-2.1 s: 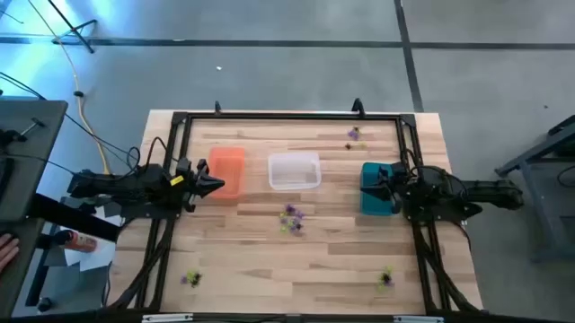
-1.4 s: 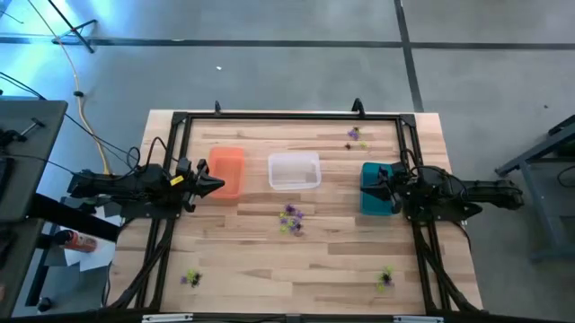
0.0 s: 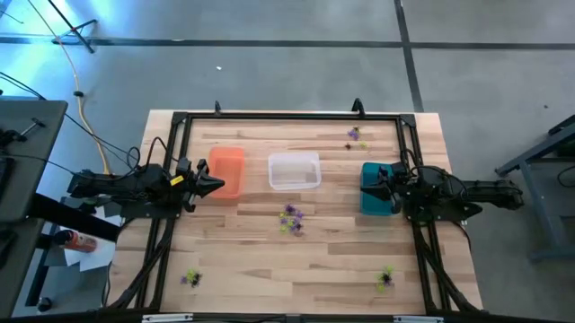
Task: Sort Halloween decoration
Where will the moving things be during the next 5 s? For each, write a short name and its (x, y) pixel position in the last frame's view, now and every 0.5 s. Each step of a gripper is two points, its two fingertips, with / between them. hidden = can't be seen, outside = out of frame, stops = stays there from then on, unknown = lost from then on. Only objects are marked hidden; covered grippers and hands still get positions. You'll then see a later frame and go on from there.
robot's left gripper: (225, 185)/(225, 185) (225, 185)/(225, 185) (225, 185)/(225, 185) (225, 185)/(225, 185) (221, 174)/(221, 174) (210, 151)/(210, 151) (232, 148)/(233, 149) (235, 138)/(238, 141) (232, 132)/(235, 134) stops
robot's right gripper: (360, 189)/(360, 189) (360, 189)/(360, 189) (361, 185)/(361, 185) (373, 154)/(373, 154) (363, 130)/(365, 129) (347, 121)/(351, 122) (355, 135)/(361, 135) (348, 145)/(352, 146) stops

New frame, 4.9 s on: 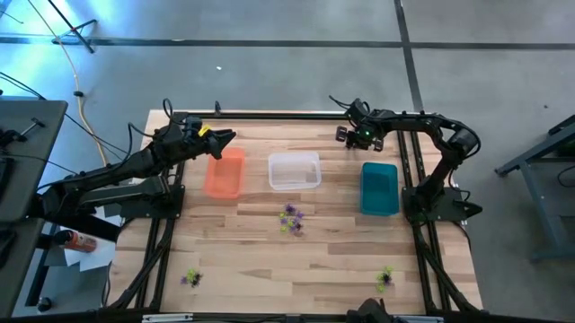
black toy spider: (348, 146) hidden (346, 134) hidden hidden hidden (376, 190) (376, 190) (376, 190) hidden hidden
robot's left gripper: (232, 132)/(236, 134) (232, 127)/(235, 130) (231, 122)/(234, 126) (231, 122)/(233, 126) (231, 122)/(233, 126) (231, 122)/(233, 125) (231, 122)/(233, 125) (231, 122)/(234, 126) (236, 133)/(238, 138) (243, 146)/(243, 151) (243, 144)/(244, 149)
robot's right gripper: (350, 147)/(353, 148) (349, 139)/(349, 139) (347, 131)/(347, 131) (386, 178)/(386, 178) (379, 187)/(379, 187) (378, 189)/(378, 189) (379, 188)/(386, 187) (357, 156)/(366, 153) (339, 149)/(344, 141) (318, 199)/(319, 189) (310, 230)/(306, 219)

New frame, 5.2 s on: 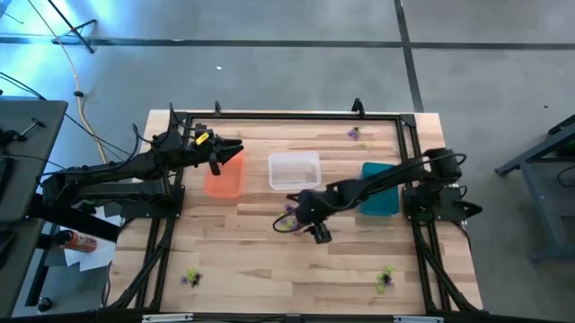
black toy spider: (298, 226) hidden hidden hidden (341, 188) (350, 170) hidden hidden hidden (376, 180) (376, 180)
robot's right gripper: (304, 232)/(300, 221) (302, 231)/(300, 223) (301, 227)/(300, 227) (312, 216)/(312, 216) (345, 189)/(345, 189) (354, 172)/(354, 172) (382, 179)/(382, 179) (374, 183)/(374, 183) (373, 182)/(376, 182) (366, 178)/(377, 178) (354, 150)/(361, 145)

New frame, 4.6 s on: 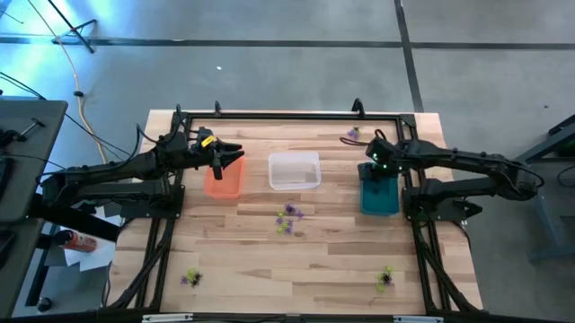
black toy spider: (197, 277) (197, 277) (197, 277) (197, 277) (197, 277) hidden hidden hidden hidden (282, 159) (287, 155)
robot's left gripper: (242, 148)/(244, 153) (244, 150)/(245, 156) (243, 146)/(244, 150) (228, 198)/(229, 205) (204, 257)/(201, 266) (201, 273)/(200, 282) (201, 271)/(202, 279) (207, 269)/(207, 269) (247, 207)/(247, 207) (285, 156)/(285, 156) (289, 149)/(289, 149)
robot's right gripper: (366, 176)/(378, 174) (348, 148)/(353, 142) (332, 155)/(335, 146) (334, 151)/(337, 142) (334, 154)/(337, 145) (335, 156)/(338, 147) (335, 156)/(338, 147) (335, 158)/(339, 149) (335, 157)/(338, 149) (331, 153)/(332, 142) (317, 157)/(319, 146)

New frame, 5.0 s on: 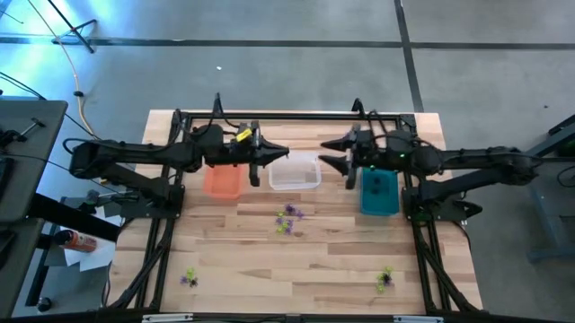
black toy spider: (287, 155) (287, 141) (287, 141) hidden hidden hidden hidden hidden hidden hidden (370, 184)
robot's left gripper: (289, 149)/(289, 149) (288, 135)/(288, 135) (288, 134)/(288, 134) (288, 134)/(288, 134) (269, 125)/(272, 130) (252, 136)/(257, 144) stops
robot's right gripper: (317, 157)/(319, 146) (286, 148)/(292, 137) (281, 141)/(287, 132) (283, 138)/(284, 137) (296, 137)/(296, 137) (356, 139)/(356, 139) (379, 160)/(379, 160) (376, 185)/(376, 185) (374, 187)/(374, 187) (372, 183)/(378, 183) (361, 159)/(370, 155)

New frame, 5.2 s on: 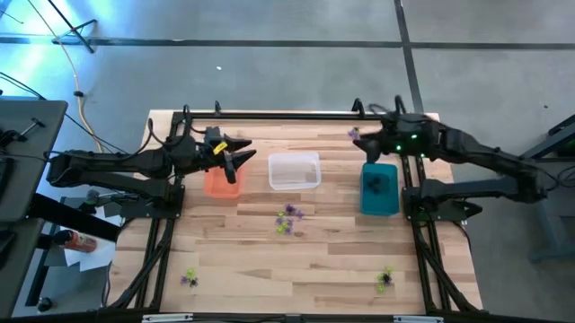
black toy spider: (356, 129) (356, 129) (356, 129) (356, 129) (356, 129) (356, 129) hidden hidden (311, 148) (305, 158) hidden
robot's right gripper: (352, 141)/(358, 136) (342, 141)/(348, 136) (352, 123)/(362, 122) (352, 126)/(359, 128) (352, 128)/(359, 130) (355, 129)/(358, 129) (355, 121)/(355, 121) (342, 106)/(342, 106) (311, 135)/(311, 135) (300, 155)/(300, 155) (348, 168)/(348, 168)

